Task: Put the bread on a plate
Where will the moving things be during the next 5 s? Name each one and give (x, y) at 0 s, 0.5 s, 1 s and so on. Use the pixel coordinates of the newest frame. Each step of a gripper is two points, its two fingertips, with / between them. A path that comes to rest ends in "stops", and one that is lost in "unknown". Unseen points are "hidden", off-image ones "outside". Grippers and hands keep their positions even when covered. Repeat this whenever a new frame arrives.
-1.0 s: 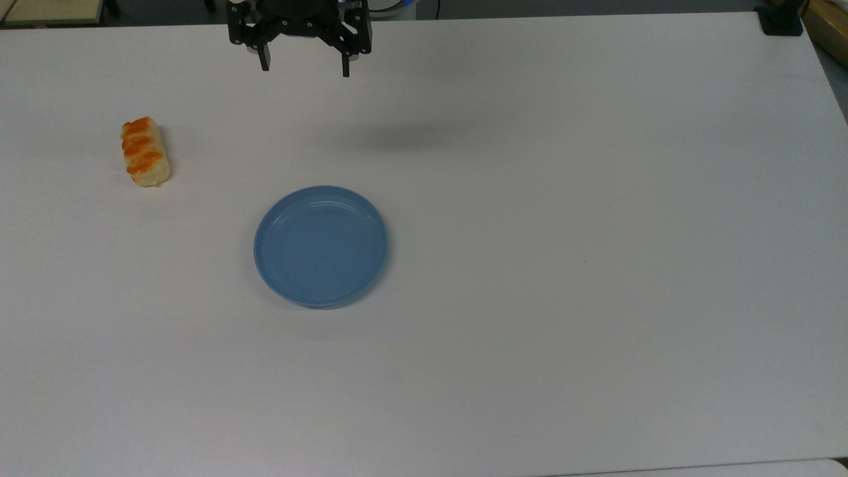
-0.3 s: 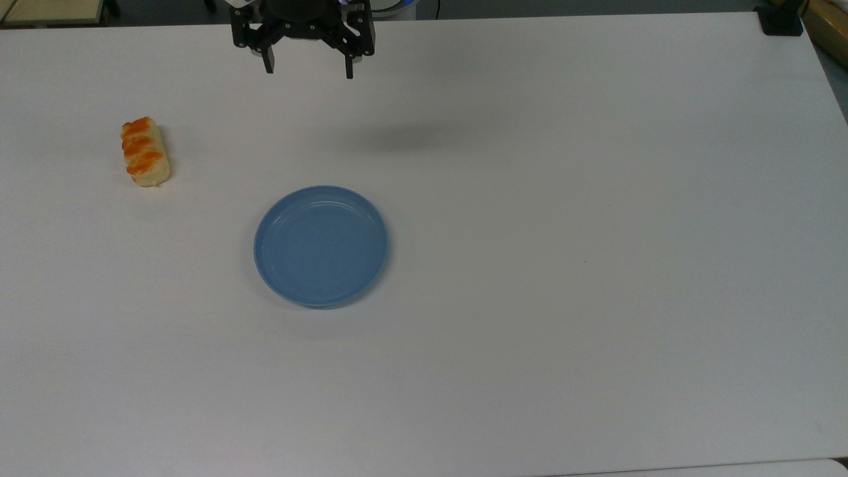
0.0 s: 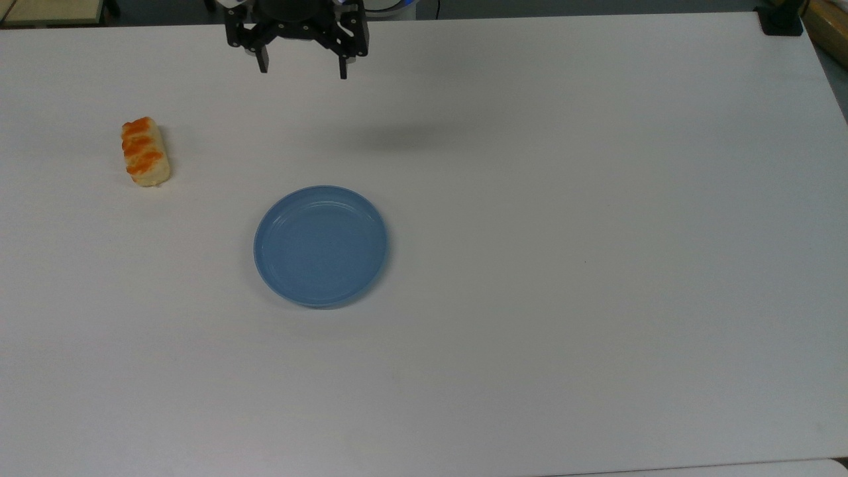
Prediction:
toasted bread roll: (146, 151) (146, 151) (146, 151) (146, 151) (146, 151) (149, 152) (152, 153) (148, 152) (196, 172) (273, 195) (300, 204)
gripper: (268, 67)/(340, 72) (188, 72)/(256, 80) (119, 94)/(184, 104) (92, 108)/(156, 113) (115, 134)/(174, 135) (127, 153)/(182, 151) (144, 157)/(167, 157) (135, 156)/(159, 155) (184, 174)/(209, 175) (262, 196)/(288, 198) (292, 203)/(318, 206)

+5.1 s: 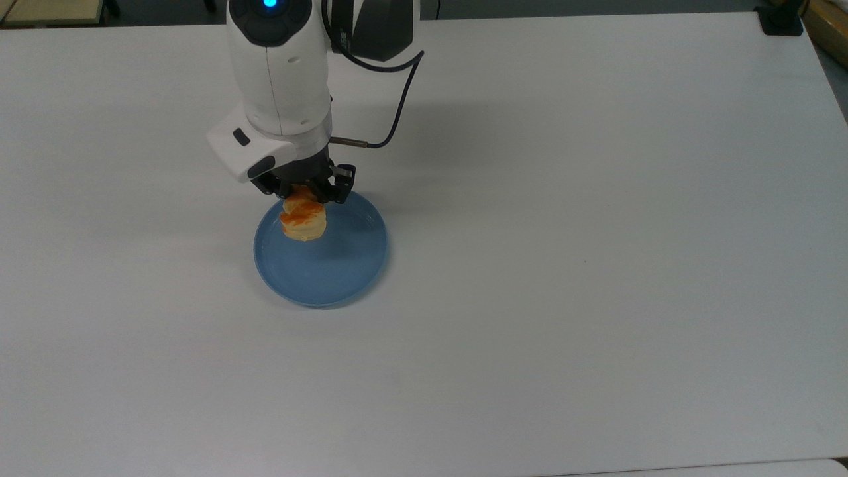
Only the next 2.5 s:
toasted bread roll: (305, 205) (323, 219) (326, 234) stops
gripper: (293, 205)/(320, 208) (311, 217)/(340, 221) (307, 225)/(348, 233) (297, 227)/(354, 239) (282, 173)/(346, 188) (270, 96)/(340, 107)

